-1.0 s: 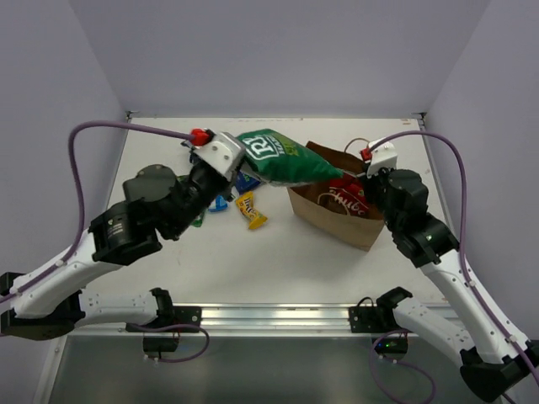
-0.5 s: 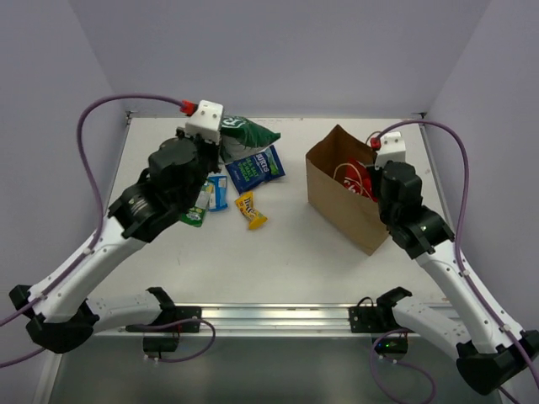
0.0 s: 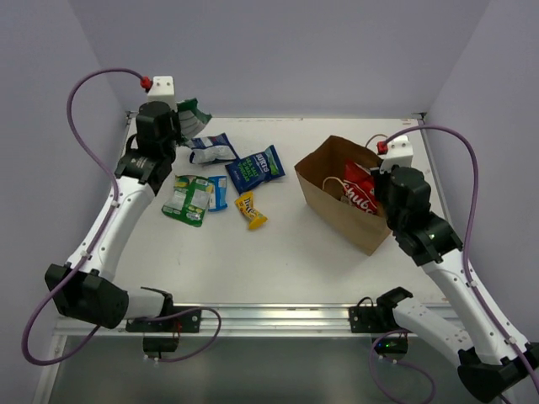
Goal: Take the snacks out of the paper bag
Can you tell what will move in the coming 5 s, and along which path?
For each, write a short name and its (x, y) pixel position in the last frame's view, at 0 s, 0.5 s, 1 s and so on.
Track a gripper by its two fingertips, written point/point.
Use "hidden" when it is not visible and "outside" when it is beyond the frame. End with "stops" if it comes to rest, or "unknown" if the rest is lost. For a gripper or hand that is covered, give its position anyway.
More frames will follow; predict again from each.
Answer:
green chips bag: (184, 120) (156, 147) (152, 157) stops
red and white cassava chips bag: (358, 196) (354, 199) (352, 202) (346, 208) (344, 215) (344, 216) (342, 218) hidden (337, 210) (308, 179) (248, 110)
brown paper bag: (347, 194) (341, 199) (338, 201) (332, 208) (327, 218) (330, 218) (327, 228) (321, 225) (324, 214) (336, 198) (330, 189)
robot's left gripper: (167, 122)/(167, 122) (151, 152)/(154, 153) (135, 160)/(163, 159) (211, 123)/(246, 135) (310, 185)/(323, 220) (330, 199)/(331, 236) (331, 189)/(329, 223) (334, 202)/(331, 226) (328, 217)/(328, 217) (297, 187)/(297, 187) (220, 115)/(220, 115)
robot's right gripper: (385, 172)/(385, 172) (379, 173)/(379, 173) (376, 174)/(376, 174) (364, 175)/(364, 175) (356, 178)/(356, 178) (351, 181)/(351, 181) (350, 186)/(350, 186) (348, 187)/(348, 187) (351, 184)/(351, 184) (360, 177)/(360, 177) (368, 170)/(368, 170)

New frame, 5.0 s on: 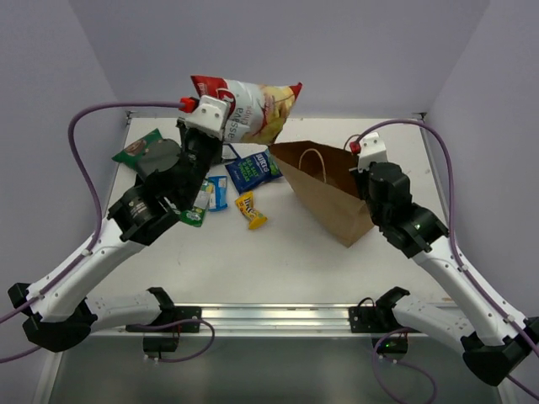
red and white cassava chips bag: (248, 110) (219, 126) (290, 219) (309, 247) (312, 251) stops
brown paper bag: (330, 189) (339, 182) (350, 181) (351, 180) (357, 172) (377, 145) (380, 144) (381, 152) stops
robot's left gripper: (219, 115)/(219, 115) (201, 123)/(201, 123) (271, 199)/(271, 199) (291, 224)/(299, 228) (267, 163)/(295, 175) (196, 165)/(230, 172) (169, 176)/(205, 180) (166, 177)/(203, 181) (157, 165)/(196, 168) (104, 158)/(147, 155) (87, 174)/(131, 172)
robot's right gripper: (368, 170)/(368, 170) (376, 172)/(376, 172) (386, 172)/(386, 172) (389, 172)/(389, 172) (395, 163)/(395, 163) (419, 139)/(419, 139) (415, 139)/(417, 140) (405, 129)/(431, 144) (433, 129)/(469, 144) (443, 170)/(489, 173) (451, 194)/(500, 193)

